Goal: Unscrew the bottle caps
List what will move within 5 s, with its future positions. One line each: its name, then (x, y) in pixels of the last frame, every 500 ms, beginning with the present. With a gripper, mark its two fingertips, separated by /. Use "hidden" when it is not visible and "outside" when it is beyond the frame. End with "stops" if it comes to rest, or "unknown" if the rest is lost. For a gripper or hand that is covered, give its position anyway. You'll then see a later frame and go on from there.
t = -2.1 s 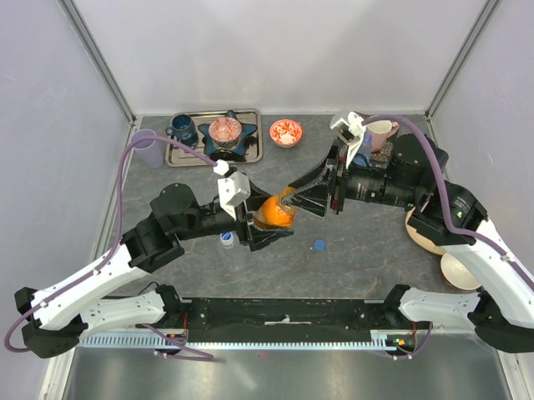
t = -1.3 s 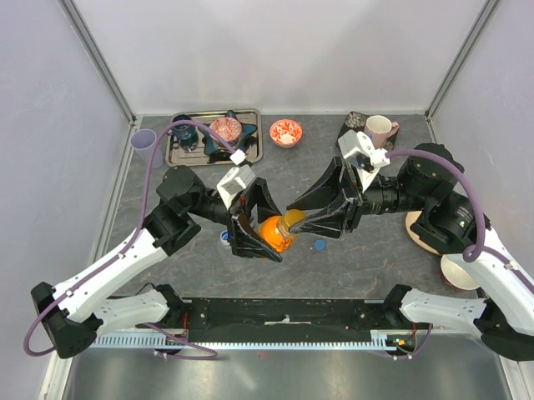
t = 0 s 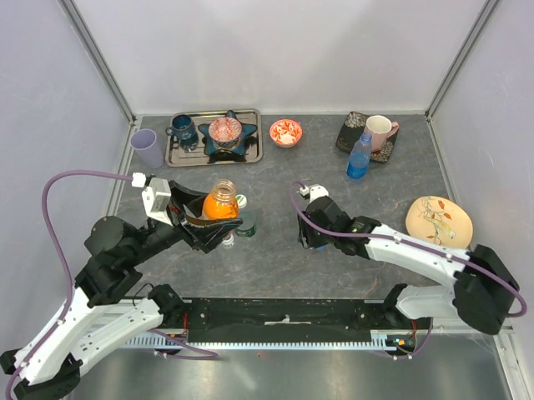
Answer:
orange juice bottle: (219, 205) (215, 210) (221, 210) (242, 209) (269, 210) (271, 208) (281, 196) (312, 160) (318, 176) (318, 169) (318, 166)
robot's left gripper: (232, 197)/(242, 217) (226, 203)/(238, 222) (228, 204)/(239, 223) (259, 208)/(268, 226) (280, 205)/(286, 225) (282, 205)/(287, 225) (272, 195)/(284, 221) (211, 197)/(231, 224) (195, 213)/(214, 238) (201, 217)/(220, 240) (203, 219)/(223, 241)
robot's right gripper: (301, 239)/(312, 235) (295, 242)/(306, 239) (291, 239)/(312, 234) (288, 168)/(311, 159) (275, 196)/(293, 183) (277, 199)/(287, 190) (283, 193)/(292, 186) (314, 152)/(329, 151) (318, 164)/(330, 165) (317, 158)/(329, 158) (313, 157)/(330, 158)

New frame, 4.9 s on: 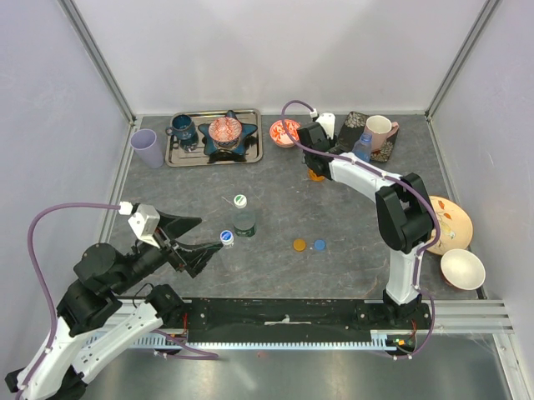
clear bottle with green label: (244, 220) (244, 220) (244, 220) (244, 220) (244, 219) (250, 215) (267, 216) (283, 217) (276, 216) (270, 218) (269, 223)
white and green bottle cap: (240, 201) (240, 201) (240, 201) (240, 201) hidden hidden hidden (314, 185) (306, 183) (297, 184) (293, 185)
robot's left gripper: (203, 219)/(222, 241) (203, 219)/(223, 241) (193, 215)/(216, 230) (188, 214)/(212, 227) (187, 215)/(211, 228) (188, 215)/(212, 227) (210, 181)/(237, 195) (286, 182)/(291, 210) (294, 198)/(290, 228) (294, 210)/(289, 238) (291, 216)/(289, 236)
robot's right gripper: (314, 156)/(329, 157) (310, 154)/(333, 155) (246, 165)/(271, 156) (236, 199)/(260, 185) (237, 206)/(254, 195) (247, 194)/(258, 189) (289, 171)/(301, 167) (299, 191)/(308, 185) (291, 191)/(300, 184) (282, 192)/(290, 185) (280, 193)/(288, 185)

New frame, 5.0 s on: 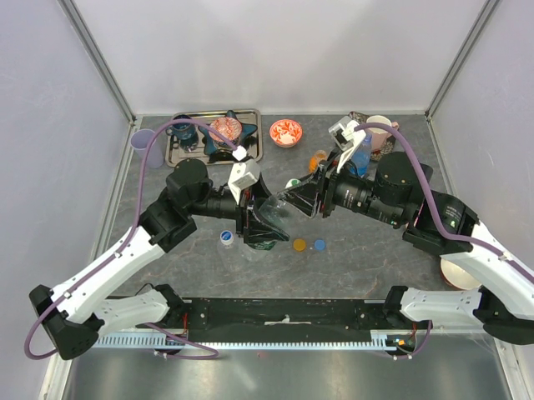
clear bottle with green label: (269, 223) (270, 208) (270, 198) (270, 196) (270, 198) (270, 211) (270, 238) (270, 242) (271, 224) (272, 207) (273, 196)
white and green bottle cap: (293, 185) (290, 176) hidden hidden hidden hidden (294, 209) (295, 216) (291, 191) hidden hidden
robot's left gripper: (291, 216)/(289, 236) (286, 201)/(294, 220) (278, 185)/(294, 202) (275, 182)/(292, 199) (274, 184)/(291, 201) (285, 198)/(296, 219) (293, 238)/(284, 260) (293, 245)/(281, 266) (292, 221)/(288, 243) (290, 195)/(299, 216) (279, 182)/(296, 198)
robot's right gripper: (280, 193)/(288, 185) (284, 175)/(308, 162) (281, 159)/(303, 155) (282, 160)/(301, 156) (288, 162)/(292, 161) (286, 177)/(293, 172) (289, 215)/(290, 203) (290, 222)/(290, 209) (289, 226)/(297, 188) (292, 163)/(318, 147) (281, 155)/(308, 151)

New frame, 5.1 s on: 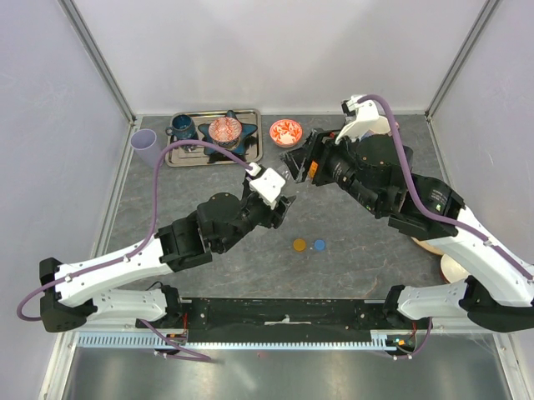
clear bottle with green label: (273, 193) (273, 193) (273, 193) (272, 199) (270, 210) (271, 233) (269, 244) (268, 248) (270, 242) (271, 227) (272, 220)
white and green bottle cap: hidden hidden hidden hidden (291, 177) (294, 203) (293, 218) (293, 225) (295, 217) (293, 194) (291, 184)
robot's left gripper: (277, 180)/(295, 196) (277, 181)/(294, 196) (276, 181)/(294, 197) (275, 181)/(293, 197) (287, 200)/(294, 222) (294, 236)/(284, 257) (291, 248)/(276, 268) (289, 252)/(273, 272) (292, 247)/(278, 267) (292, 219)/(288, 241) (292, 215)/(289, 237)
robot's right gripper: (283, 154)/(308, 150) (290, 154)/(303, 152) (289, 157)/(305, 154) (288, 159)/(298, 157) (287, 177)/(294, 170) (288, 210)/(290, 197) (288, 225)/(287, 210) (290, 233)/(288, 217) (292, 226)/(291, 211) (285, 194)/(289, 182) (285, 192)/(291, 178)

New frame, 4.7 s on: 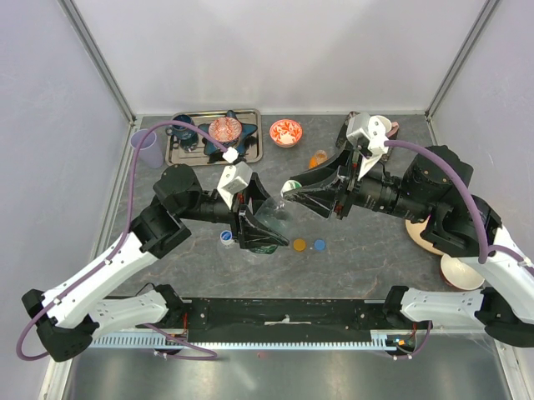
clear bottle with green label: (271, 223) (272, 218) (273, 212) (278, 207) (275, 194) (275, 193) (274, 199) (270, 218) (270, 241) (253, 228) (231, 211)
white and green bottle cap: (291, 188) (291, 182) (291, 175) (299, 173) hidden hidden hidden (292, 186) (296, 216) hidden hidden
robot's left gripper: (292, 217)/(289, 239) (292, 212)/(290, 234) (291, 205)/(292, 226) (292, 194)/(304, 213) (281, 183)/(299, 198) (280, 183)/(298, 198) (279, 184)/(296, 199) (290, 215)/(290, 239) (293, 245)/(280, 267) (293, 226)/(285, 248) (245, 193)/(255, 212)
robot's right gripper: (285, 192)/(289, 180) (285, 195)/(292, 177) (278, 190)/(298, 161) (293, 154)/(320, 146) (288, 155)/(313, 151) (286, 156)/(306, 154) (291, 158)/(301, 156) (286, 192)/(290, 181) (292, 227)/(291, 213) (339, 175)/(344, 163) (313, 221)/(322, 218)

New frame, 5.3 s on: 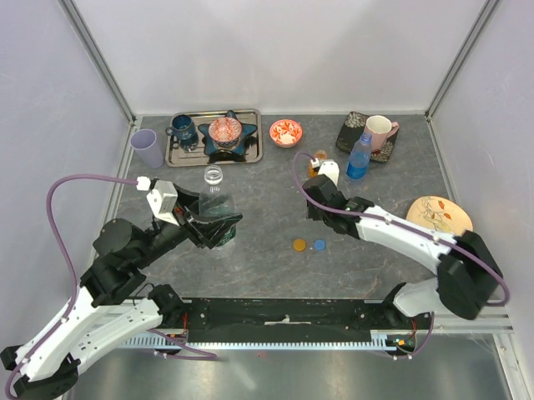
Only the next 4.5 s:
clear bottle with green label: (218, 210) (219, 211) (223, 209) (232, 205) (257, 208) (270, 208) (272, 207) (284, 195) (304, 175) (297, 162)
robot's left gripper: (230, 196)/(242, 212) (231, 199)/(242, 215) (236, 198)/(248, 213) (242, 196)/(254, 211) (279, 197)/(286, 215) (291, 198)/(296, 215) (293, 199)/(299, 216) (277, 178)/(292, 204) (204, 170)/(229, 196) (203, 190)/(228, 211)
robot's right gripper: (310, 208)/(319, 207) (305, 220)/(313, 219) (302, 224)/(317, 224) (295, 190)/(318, 191) (306, 152)/(327, 142) (289, 177)/(306, 163) (291, 175)/(297, 170) (297, 168)/(304, 163) (327, 145)/(339, 145) (294, 133)/(304, 133)

